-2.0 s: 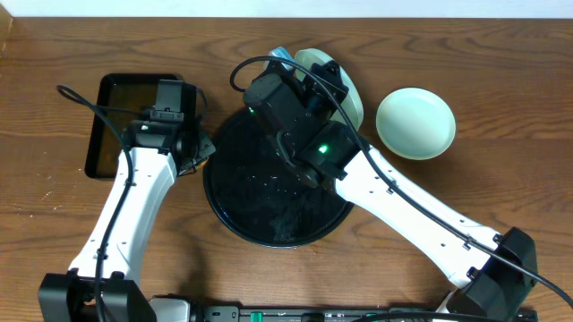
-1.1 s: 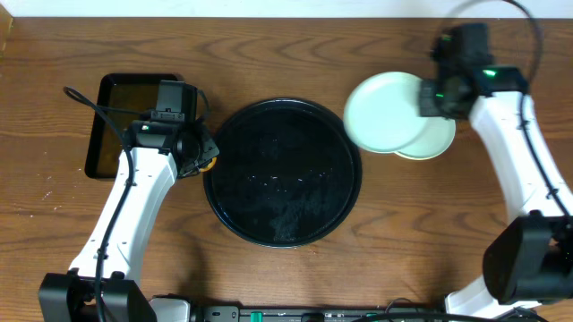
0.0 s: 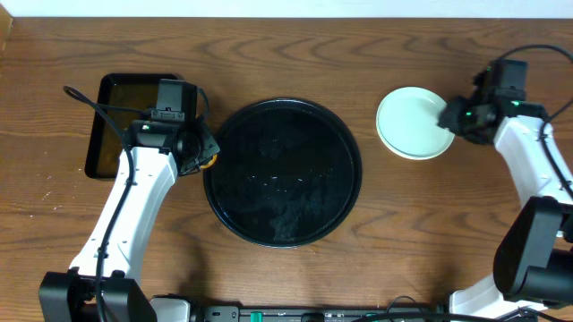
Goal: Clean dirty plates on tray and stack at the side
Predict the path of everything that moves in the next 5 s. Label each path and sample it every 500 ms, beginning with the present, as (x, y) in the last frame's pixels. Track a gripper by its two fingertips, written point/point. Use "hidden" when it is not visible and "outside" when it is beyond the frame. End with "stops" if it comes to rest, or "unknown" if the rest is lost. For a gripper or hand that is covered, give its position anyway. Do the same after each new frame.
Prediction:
green and yellow sponge: (203, 156) hidden hidden hidden (134, 132) stops
robot's left gripper: (208, 139)/(209, 138) (183, 100)/(185, 100) (116, 103)/(117, 102) (121, 108)/(128, 103) (116, 112)/(132, 101) (118, 117)/(147, 98) stops
robot's right gripper: (441, 115)/(459, 124) (316, 130)/(354, 127) (282, 145)/(322, 134) (284, 151)/(323, 139) (285, 153)/(325, 141) (316, 133)/(366, 123) (375, 162)/(432, 151) (381, 184)/(438, 172) (400, 162)/(447, 157) (414, 181)/(458, 175) (415, 185)/(460, 181)

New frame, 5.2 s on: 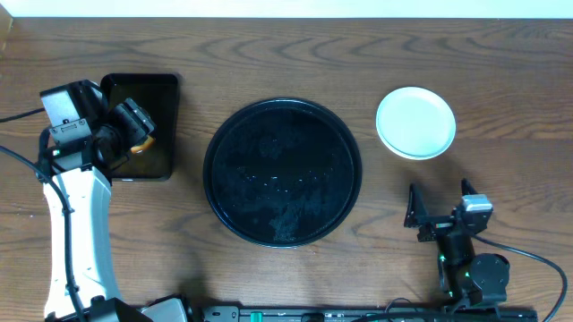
robot's left gripper: (119, 118)/(148, 98) (119, 118)/(148, 97) (119, 118)/(148, 97) (129, 141)/(158, 120) (165, 159)/(195, 148) (185, 150)/(217, 145) (183, 156)/(216, 154) (178, 173)/(212, 172) (175, 179)/(210, 179) (166, 179)/(203, 178) (161, 177)/(199, 177)

